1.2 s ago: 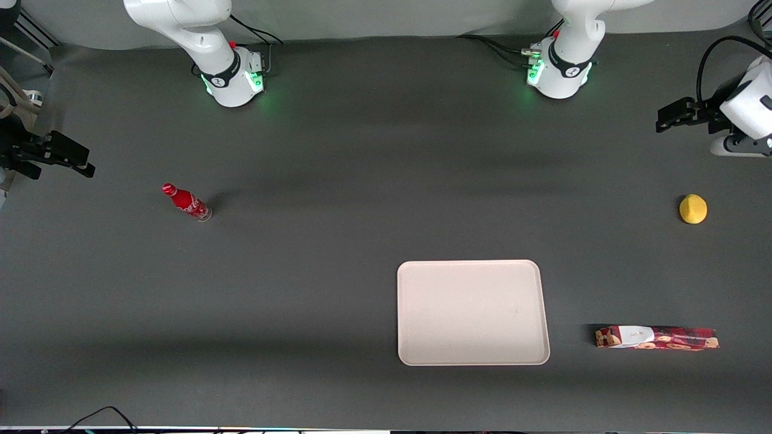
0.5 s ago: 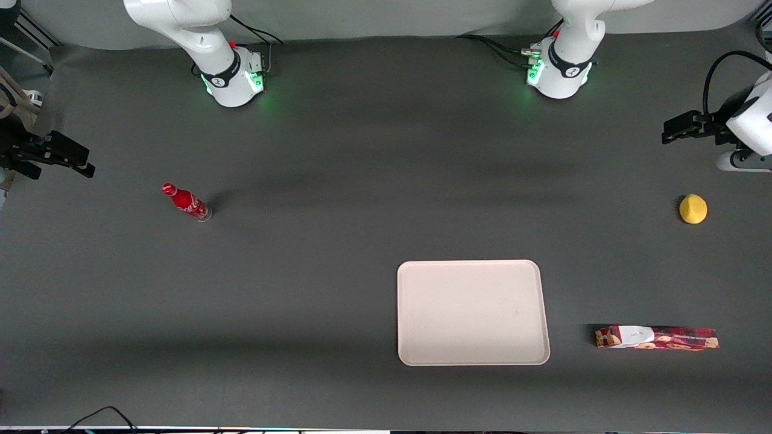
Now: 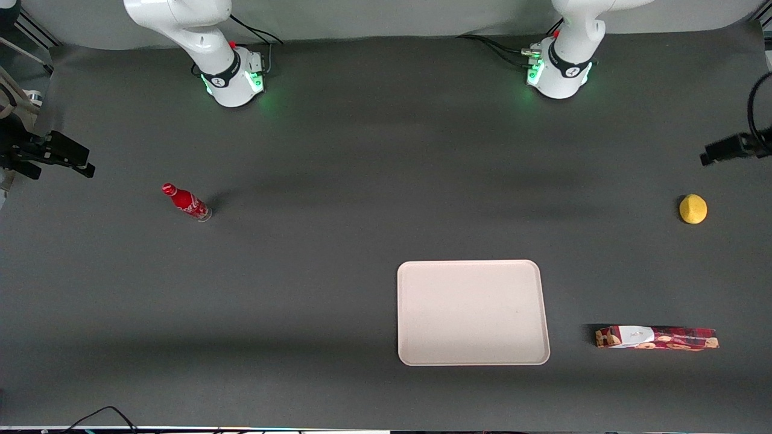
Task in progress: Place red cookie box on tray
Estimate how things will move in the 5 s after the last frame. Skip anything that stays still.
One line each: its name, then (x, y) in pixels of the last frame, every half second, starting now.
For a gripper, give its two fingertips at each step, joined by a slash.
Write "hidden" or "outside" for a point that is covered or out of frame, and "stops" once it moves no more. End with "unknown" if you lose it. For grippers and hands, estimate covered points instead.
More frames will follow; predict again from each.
red cookie box: (656, 338) (656, 338) (656, 338) (656, 338) (656, 338) (659, 342) (671, 338) (645, 313) (579, 295) (544, 296) (532, 301)
gripper: (703, 162)/(754, 154) (717, 245)/(747, 212) (708, 317)/(715, 278) (679, 356)/(679, 319) (667, 359)/(667, 325) (661, 355)/(660, 340) (676, 348)/(676, 343) (647, 315)/(650, 311) (577, 298)/(582, 297) (530, 302)/(534, 302) (537, 304)/(565, 306)

